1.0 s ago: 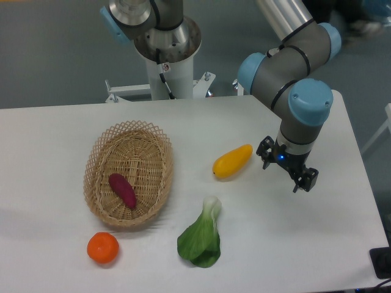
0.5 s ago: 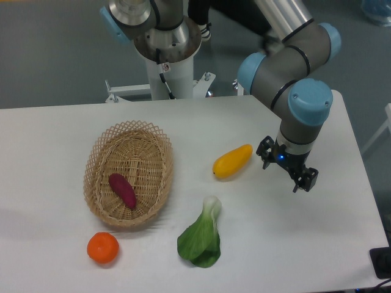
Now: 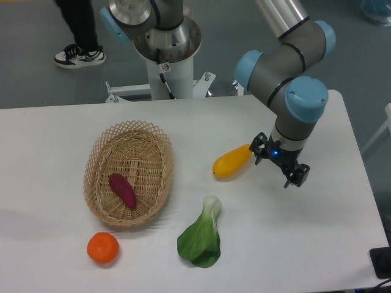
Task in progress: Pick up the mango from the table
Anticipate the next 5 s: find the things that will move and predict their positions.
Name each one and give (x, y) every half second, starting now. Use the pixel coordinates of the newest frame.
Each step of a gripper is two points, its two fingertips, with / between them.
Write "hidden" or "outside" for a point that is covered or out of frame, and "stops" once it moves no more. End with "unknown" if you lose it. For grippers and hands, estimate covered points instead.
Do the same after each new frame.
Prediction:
yellow mango: (232, 162) (232, 162) (232, 162) (232, 162) (232, 162) (232, 162) (237, 164) (248, 169) (259, 175) (269, 180) (280, 186)
gripper: (286, 184)/(259, 163) (272, 178)/(246, 158) (252, 167)/(229, 147) (240, 168)/(216, 149) (240, 171)/(216, 153) (237, 169)/(220, 157) (239, 169)/(228, 161) (252, 174)/(239, 165) (263, 182)/(250, 173) (278, 191)/(263, 182) (284, 192)/(269, 183)

